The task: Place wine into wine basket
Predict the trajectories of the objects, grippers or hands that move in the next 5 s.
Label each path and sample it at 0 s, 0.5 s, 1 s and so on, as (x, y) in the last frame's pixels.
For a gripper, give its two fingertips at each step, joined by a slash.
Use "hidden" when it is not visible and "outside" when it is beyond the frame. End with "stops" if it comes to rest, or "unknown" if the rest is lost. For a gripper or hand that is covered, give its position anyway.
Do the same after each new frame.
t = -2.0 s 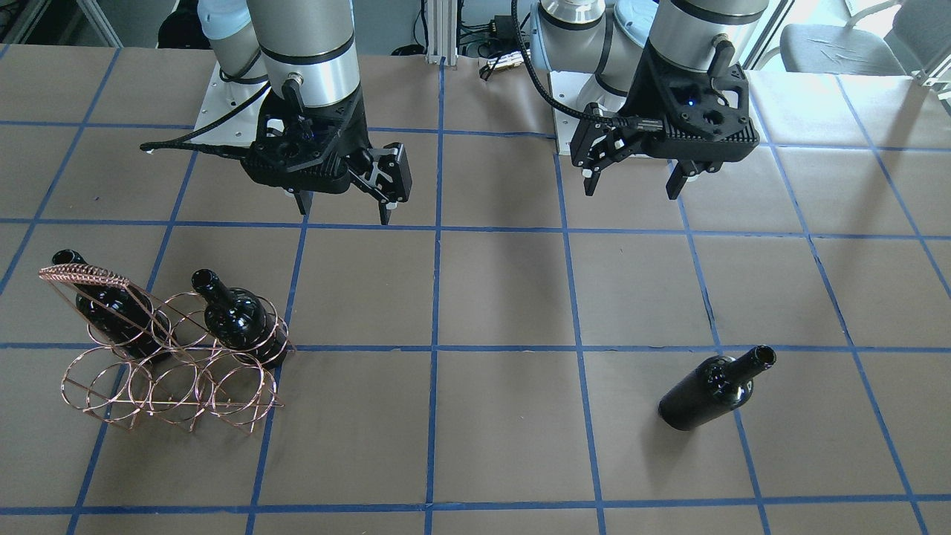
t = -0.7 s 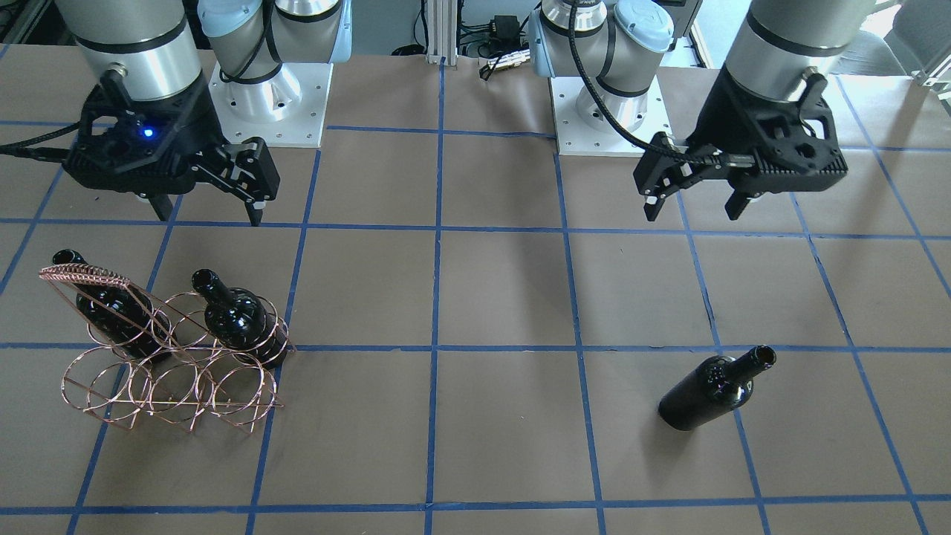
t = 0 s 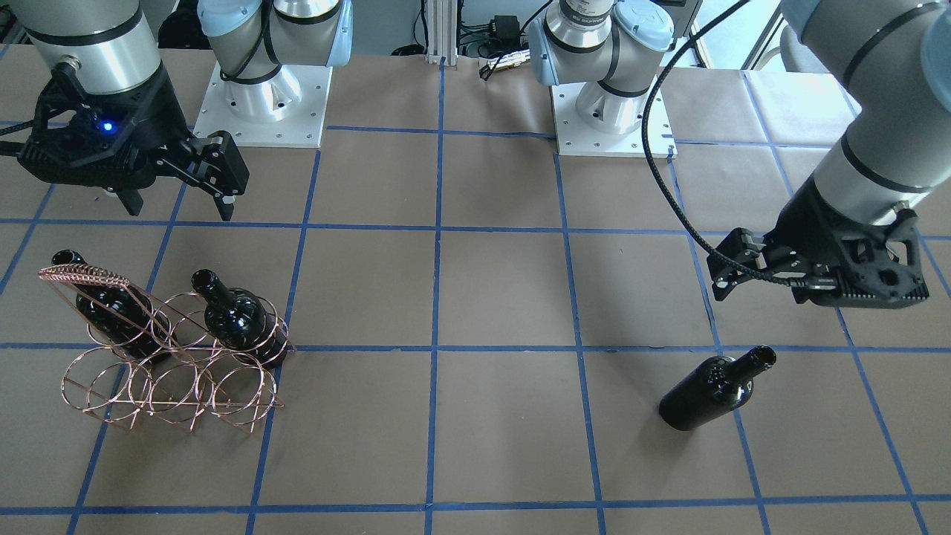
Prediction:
dark wine bottle: (712, 391) (712, 391) (712, 389) (713, 386) (661, 339) (581, 267) (556, 252) (539, 243) stops
robot's left gripper: (796, 313)/(722, 311) (784, 362)/(714, 354) (769, 358)/(711, 350) (757, 353)/(732, 350) (731, 317)/(705, 315) (616, 228)/(593, 229) (569, 193)/(547, 195) (565, 195)/(544, 197) (563, 198)/(542, 200) (575, 196)/(532, 199) (600, 179)/(533, 184)

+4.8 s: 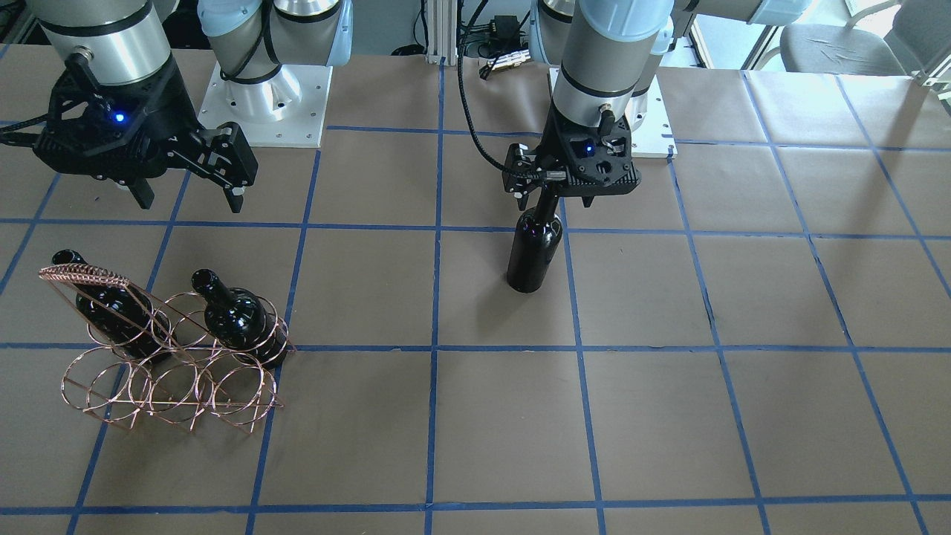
robot's left gripper: (587, 191)/(529, 196) (618, 155)/(546, 162) (669, 152)/(593, 157) (753, 142)/(671, 147) (783, 141)/(703, 148) (788, 142)/(708, 149) (791, 142)/(712, 150) (791, 142)/(711, 150) (791, 142)/(712, 150) (789, 142)/(710, 150) (781, 142)/(702, 149)
robot's right gripper: (235, 208)/(152, 204) (235, 206)/(152, 202) (251, 202)/(169, 198) (381, 178)/(307, 171) (507, 156)/(440, 144) (559, 180)/(500, 167) (568, 197)/(511, 185) (562, 204)/(518, 194) (554, 205)/(531, 200) (556, 205)/(536, 201) (570, 208)/(528, 202)

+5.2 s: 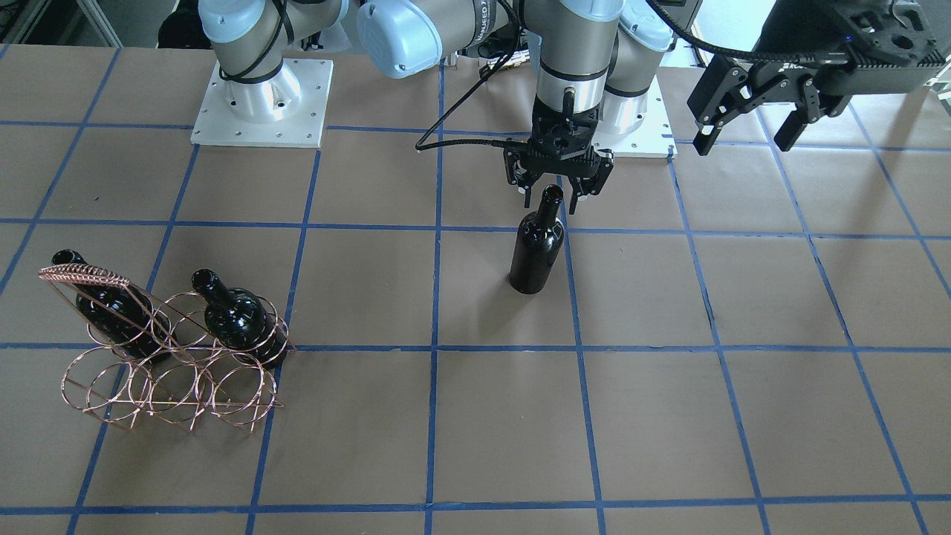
dark wine bottle: (538, 247) (541, 248) (526, 244) (469, 225) (412, 206) (316, 191) (212, 199) (150, 239) (154, 265) (154, 276) (156, 279)
robot's left gripper: (780, 142)/(702, 150) (783, 142)/(705, 149) (783, 141)/(705, 149) (772, 142)/(695, 150) (737, 141)/(663, 149) (675, 152)/(604, 159) (669, 154)/(597, 162) (669, 152)/(597, 157) (670, 139)/(598, 142) stops
robot's right gripper: (570, 210)/(528, 204) (559, 214)/(530, 210) (561, 216)/(540, 214) (556, 209)/(535, 207) (471, 179)/(448, 176) (317, 140)/(289, 138) (188, 144)/(157, 142) (131, 186)/(98, 185) (133, 225)/(101, 227) (127, 233)/(94, 236) (127, 236)/(95, 239)

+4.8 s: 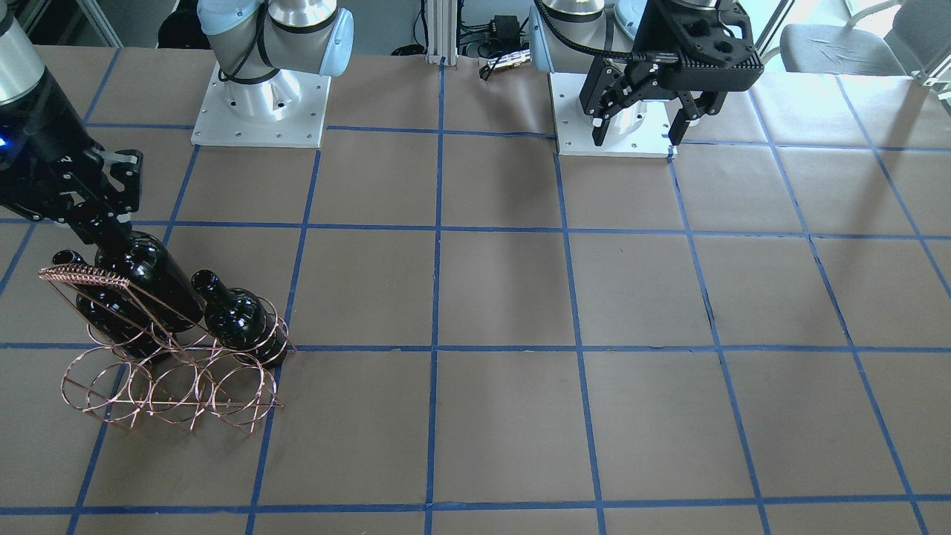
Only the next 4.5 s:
dark wine bottle: (153, 276) (158, 282) (164, 287) (168, 302) (172, 315) stops
robot's right gripper: (124, 234)/(92, 238) (131, 237)/(100, 241) (136, 252)/(106, 256) (145, 271)/(116, 276) (154, 286)/(126, 291) (158, 292)/(121, 297) (161, 269)/(76, 275) (234, 218)/(147, 219) (293, 169)/(210, 167) (301, 167)/(219, 164)

